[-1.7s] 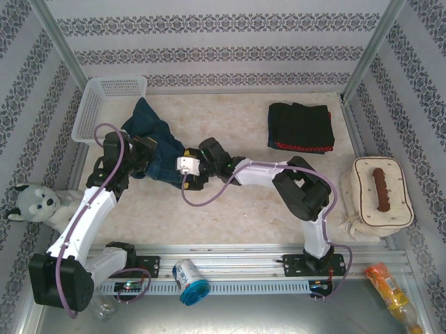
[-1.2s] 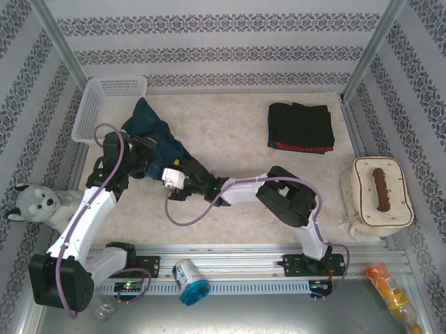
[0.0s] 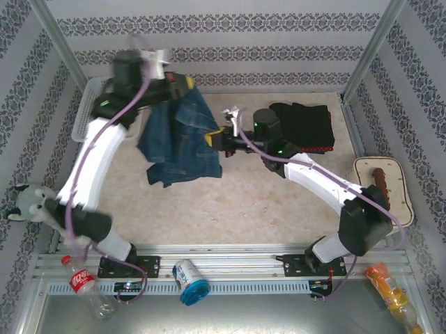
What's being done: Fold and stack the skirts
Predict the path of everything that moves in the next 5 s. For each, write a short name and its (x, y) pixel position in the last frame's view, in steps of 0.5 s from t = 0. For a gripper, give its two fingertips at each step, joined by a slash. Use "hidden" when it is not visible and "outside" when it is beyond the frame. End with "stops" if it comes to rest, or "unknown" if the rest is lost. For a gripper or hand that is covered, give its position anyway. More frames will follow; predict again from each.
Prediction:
blue denim skirt: (181, 139) (203, 149) (217, 154) (217, 154) (217, 154) (218, 152) (220, 149) (222, 152) (222, 152) (220, 149) (216, 132)
robot's left gripper: (189, 82)/(189, 82) (205, 119)/(226, 115) (151, 156)/(171, 144) (137, 173)/(152, 155) (138, 172)/(151, 153) (138, 173)/(151, 154) (151, 175)/(161, 164) (159, 182)/(166, 176) (158, 172)/(164, 169) (164, 173)/(165, 173) (132, 105)/(133, 105)
robot's right gripper: (206, 137)/(206, 137) (238, 157)/(257, 162) (240, 170)/(261, 174) (228, 198)/(242, 191) (234, 200)/(247, 198) (235, 201)/(240, 199) (261, 173)/(261, 173) (263, 176)/(263, 176) (263, 175)/(263, 175) (263, 175)/(263, 175) (278, 120)/(278, 120)

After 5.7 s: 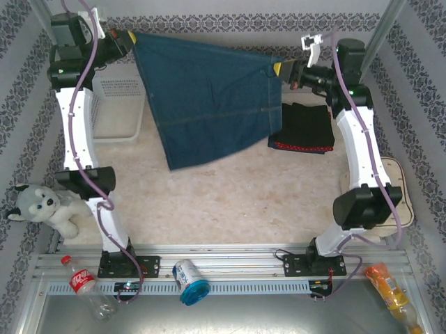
blue denim skirt: (208, 97) (197, 89) (203, 144) (203, 144) (204, 153) (208, 161) (208, 161) (207, 156) (206, 153) stops
robot's left gripper: (130, 38)/(130, 38) (126, 77)/(130, 77) (120, 159)/(139, 145) (159, 158)/(178, 146) (169, 184)/(183, 168) (166, 150)/(185, 137) (166, 119)/(183, 107) (168, 120)/(184, 107) (168, 111)/(182, 97) (175, 101)/(192, 90) (165, 134)/(183, 122)
robot's right gripper: (277, 66)/(277, 66) (265, 105)/(265, 105) (254, 166)/(269, 150) (231, 145)/(248, 152) (230, 151)/(247, 162) (230, 145)/(248, 155) (226, 121)/(245, 130) (239, 113)/(253, 127) (240, 110)/(253, 125) (237, 122)/(255, 134) (264, 159)/(282, 172)

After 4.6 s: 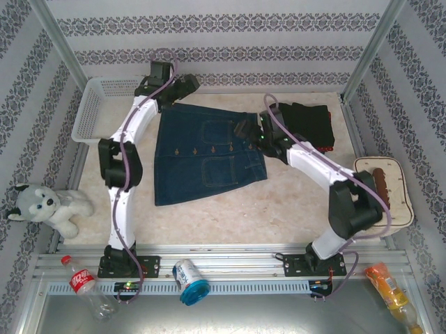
blue denim skirt: (206, 152) (206, 152) (206, 152) (206, 152) (206, 152) (206, 152) (206, 152) (206, 153) (207, 146) (207, 139) (207, 136)
robot's left gripper: (177, 97)/(195, 86) (157, 150)/(176, 138) (128, 184)/(146, 166) (130, 189)/(147, 170) (145, 208)/(158, 187) (158, 208)/(165, 194) (159, 207)/(164, 196) (158, 200)/(159, 199) (147, 163)/(148, 162) (150, 127)/(151, 126) (157, 104)/(158, 104)
robot's right gripper: (241, 130)/(259, 142) (269, 163)/(287, 178) (268, 170)/(280, 186) (258, 173)/(266, 185) (258, 171)/(261, 175) (261, 175)/(261, 175) (261, 175)/(261, 175) (262, 176)/(262, 176) (263, 164)/(263, 164) (256, 128)/(256, 128) (259, 119)/(259, 119)

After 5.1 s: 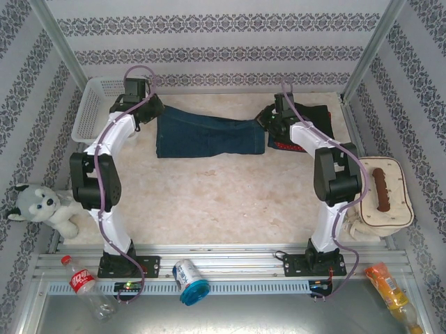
blue denim skirt: (208, 135) (208, 132) (209, 130) (209, 136) (208, 155) (209, 155) (208, 155) (207, 156) (207, 157) (206, 161) (206, 161)
robot's left gripper: (158, 108)/(159, 107) (157, 102)/(167, 94) (176, 124)/(190, 109) (176, 146)/(189, 131) (167, 164)/(182, 149) (171, 177)/(184, 160) (162, 182)/(179, 168) (173, 148)/(187, 133) (178, 167)/(191, 152) (197, 162)/(211, 148) (212, 175)/(224, 160)
robot's right gripper: (258, 120)/(258, 120) (252, 105)/(259, 114) (240, 105)/(253, 120) (235, 123)/(249, 137) (242, 151)/(260, 164) (240, 162)/(258, 175) (246, 164)/(264, 176) (233, 131)/(250, 142) (230, 129)/(247, 140) (235, 135)/(253, 146) (236, 144)/(253, 157)

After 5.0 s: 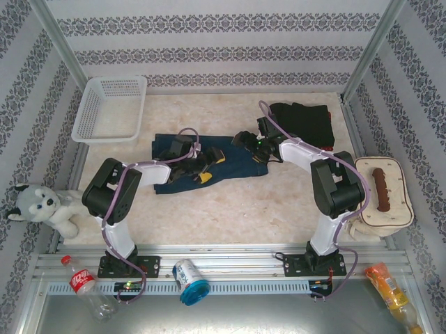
blue denim skirt: (206, 161) (206, 161) (206, 161) (205, 162) (203, 163) (202, 164) (204, 163) (197, 163) (191, 166) (185, 169) (187, 168)
robot's left gripper: (212, 175)/(224, 160) (204, 174)/(219, 160) (170, 169)/(189, 157) (213, 170)/(228, 157) (225, 175)/(239, 162) (222, 177)/(236, 163) (168, 174)/(187, 165) (168, 183)/(180, 177) (168, 183)/(181, 177) (149, 181)/(163, 171) (161, 187)/(163, 186)
robot's right gripper: (236, 144)/(253, 157) (245, 145)/(262, 157) (261, 161)/(273, 167) (257, 167)/(266, 177) (256, 165)/(261, 173) (257, 161)/(257, 161) (259, 153)/(259, 153) (224, 143)/(224, 143) (188, 166)/(188, 166) (186, 176)/(186, 176) (179, 179)/(179, 179)

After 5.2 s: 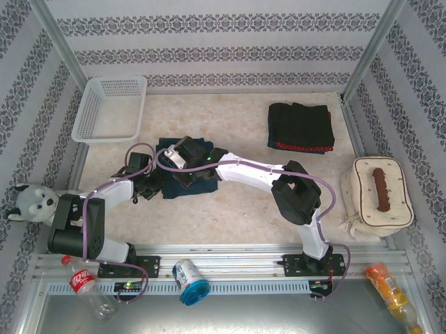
blue denim skirt: (187, 168) (186, 169) (186, 169) (187, 176) stops
robot's left gripper: (162, 185)/(163, 185) (149, 185)/(154, 180) (165, 171)/(171, 165) (165, 180)/(173, 174) (164, 147)/(181, 138) (157, 187)/(173, 175) (170, 206)/(181, 198) (174, 210)/(182, 205) (177, 208)/(177, 208) stops
robot's right gripper: (178, 175)/(178, 175) (173, 187)/(180, 179) (192, 142)/(192, 142) (204, 169)/(204, 169) (199, 164)/(208, 164) (195, 159)/(203, 157) (191, 164)/(200, 162) (190, 163)/(197, 161) (195, 150)/(195, 150) (190, 154)/(199, 152) (216, 172)/(224, 171)

